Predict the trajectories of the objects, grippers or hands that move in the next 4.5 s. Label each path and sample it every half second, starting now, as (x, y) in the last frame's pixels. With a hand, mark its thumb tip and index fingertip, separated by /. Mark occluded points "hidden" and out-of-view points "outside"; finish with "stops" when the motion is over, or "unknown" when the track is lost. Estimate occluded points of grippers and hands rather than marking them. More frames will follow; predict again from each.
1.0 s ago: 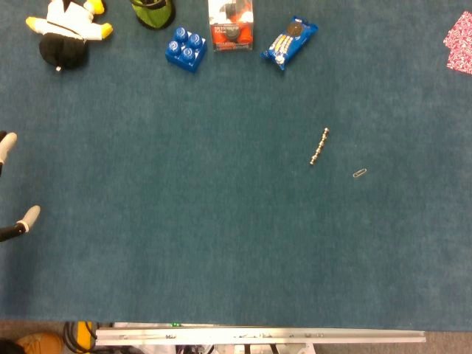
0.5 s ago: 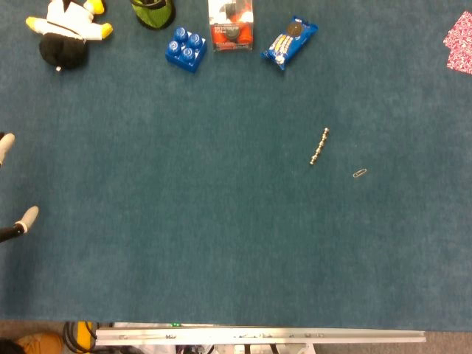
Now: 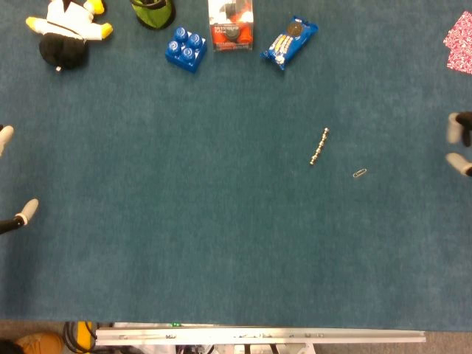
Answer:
silver magnetic bead stick: (319, 146) (319, 146) (319, 146) (319, 146) (319, 146) (319, 146) (319, 145) (319, 141) (335, 151) (355, 168)
left robot hand: (35, 201)/(11, 128) (28, 201)/(3, 129) (26, 201)/(0, 131) (27, 201)/(0, 131) (25, 201)/(0, 131) (23, 201)/(0, 131) (21, 201)/(0, 131) (19, 202)/(0, 132) (24, 202)/(0, 132) (32, 204)/(4, 133)
right robot hand: (448, 156)/(452, 141) (377, 158)/(374, 145) (337, 160)/(329, 147) (324, 161)/(315, 149) (319, 162)/(312, 152) (316, 162)/(310, 153) (313, 160)/(309, 153) (312, 155)/(309, 150) (327, 166)/(324, 161) (348, 184)/(344, 178)

